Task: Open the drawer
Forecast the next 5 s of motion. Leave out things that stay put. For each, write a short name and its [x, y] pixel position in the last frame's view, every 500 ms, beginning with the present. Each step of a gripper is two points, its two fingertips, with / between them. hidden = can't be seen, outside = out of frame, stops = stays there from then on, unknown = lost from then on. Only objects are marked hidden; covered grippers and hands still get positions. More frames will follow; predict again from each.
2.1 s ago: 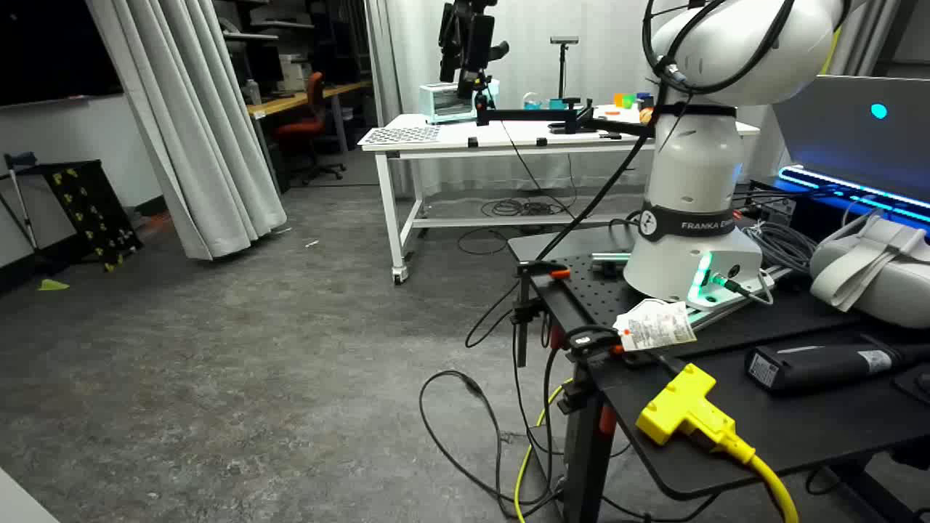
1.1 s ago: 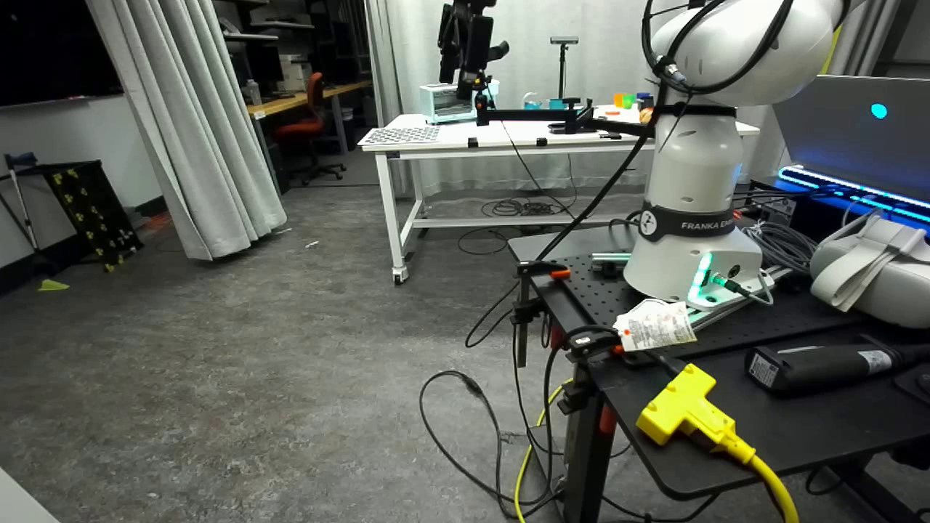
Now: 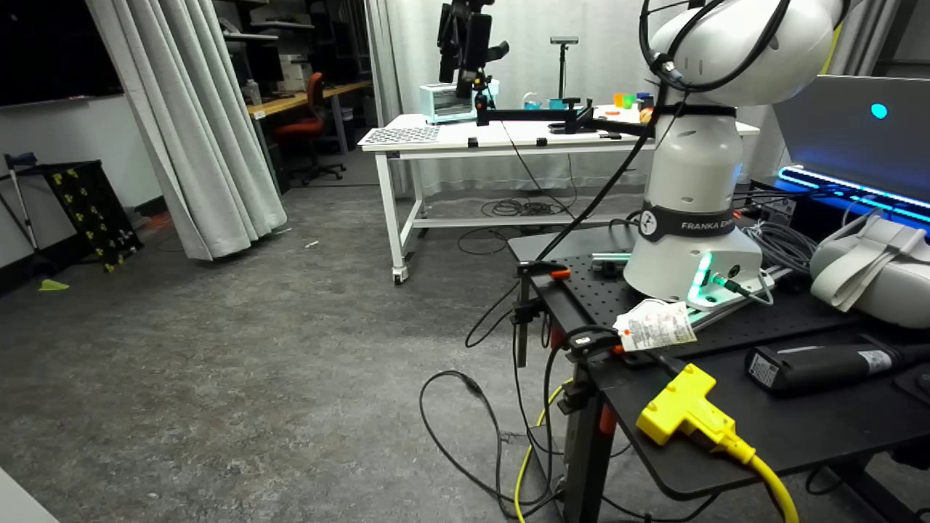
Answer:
gripper: [445, 80]/[461, 96] [454, 85]/[471, 99] [454, 86]/[471, 99] [454, 86]/[471, 100] [453, 87]/[471, 100] [455, 89]/[473, 101] [453, 86]/[471, 100] [448, 85]/[467, 98] [449, 86]/[468, 99] [438, 96]/[457, 109] [399, 118]/[416, 131]

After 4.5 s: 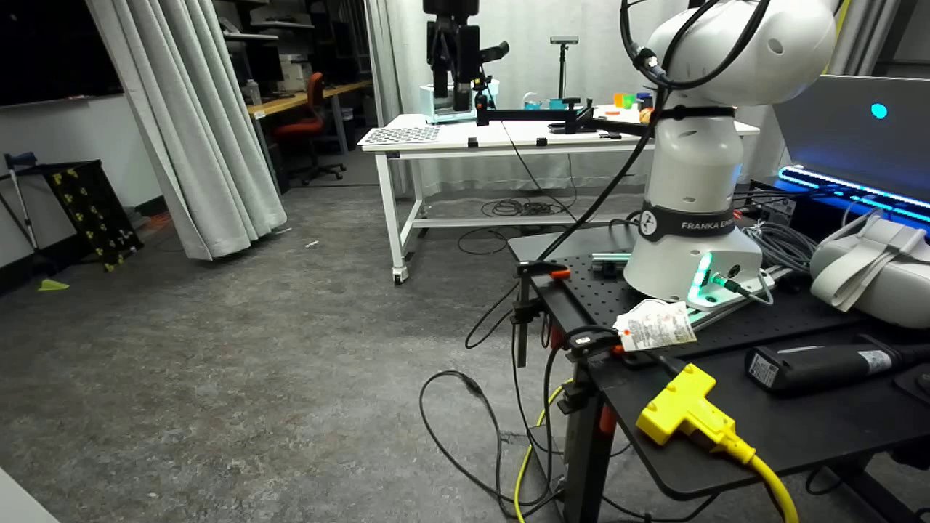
gripper: [439, 96]/[458, 109] [403, 116]/[419, 129] [365, 141]/[379, 156] [365, 145]/[379, 161] [338, 178]/[351, 195] [280, 214]/[285, 232] [225, 262]/[223, 282] [228, 264]/[226, 285] [235, 294]/[226, 323] [199, 357]/[180, 398] [174, 430]/[148, 485]

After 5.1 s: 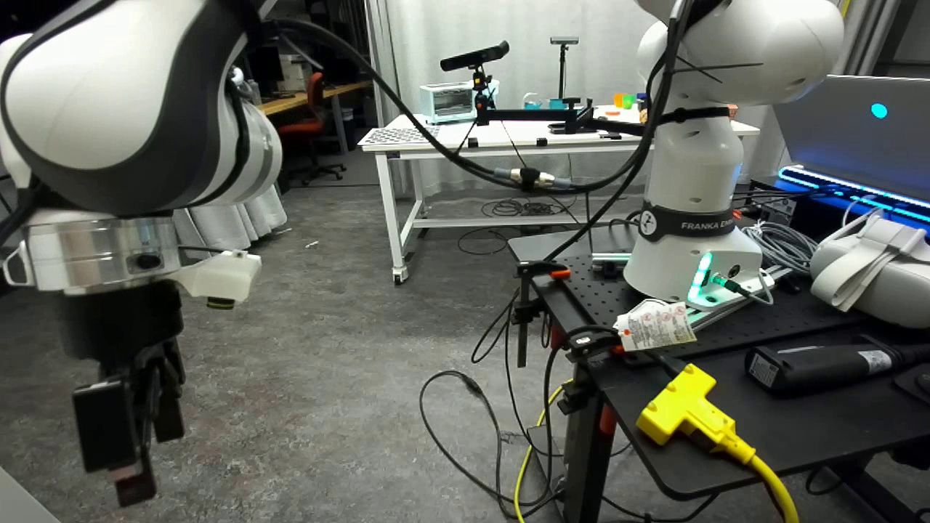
gripper: [171, 438]/[144, 495] [158, 498]/outside outside outside outside outside outside outside outside [246, 495]/outside [280, 436]/[262, 483]

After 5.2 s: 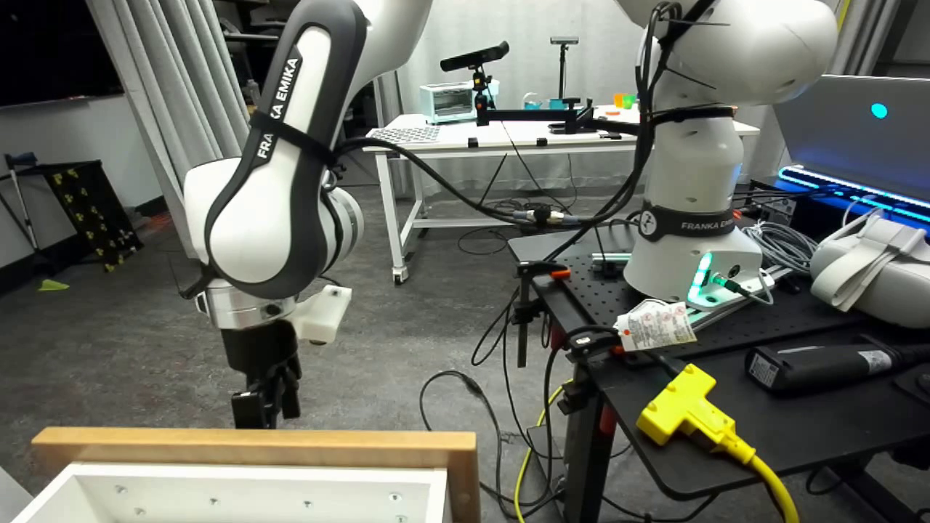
white drawer with wooden front: [253, 488] [255, 484] [255, 482] [254, 485] [255, 485] [255, 482] [261, 470] [270, 450] [274, 441] stops
gripper: [292, 418]/[272, 462] [308, 389]/[287, 429] [262, 356]/[238, 398] [245, 359]/[232, 393] [255, 432]/[254, 442] [272, 460]/[272, 461] [274, 435]/[274, 436] [291, 380]/[291, 380] [287, 326]/[287, 327] [274, 305]/[273, 305] [270, 306]/[270, 306]

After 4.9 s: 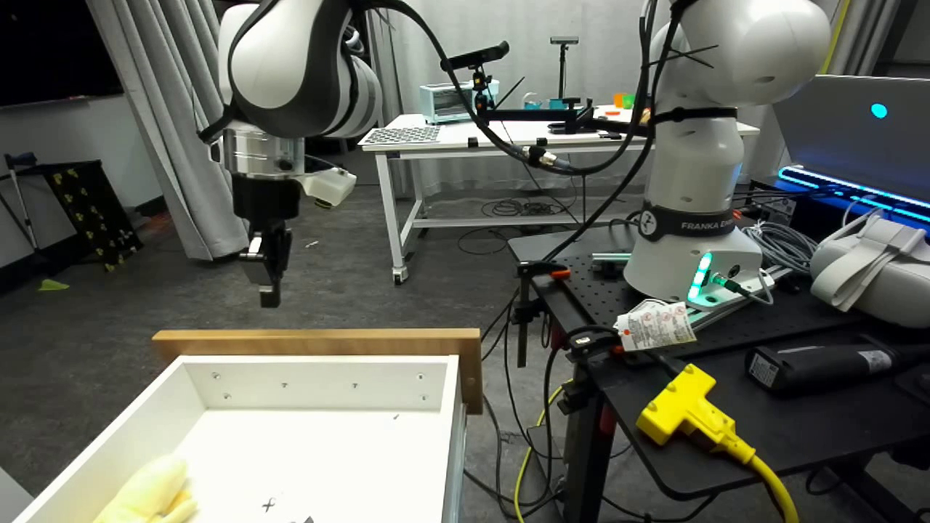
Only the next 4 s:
gripper: [271, 305]/[271, 305] [268, 306]/[268, 306] [267, 304]/[267, 305] [263, 302]/[263, 308] [253, 304]/[257, 322] [226, 323]/[237, 349] stops

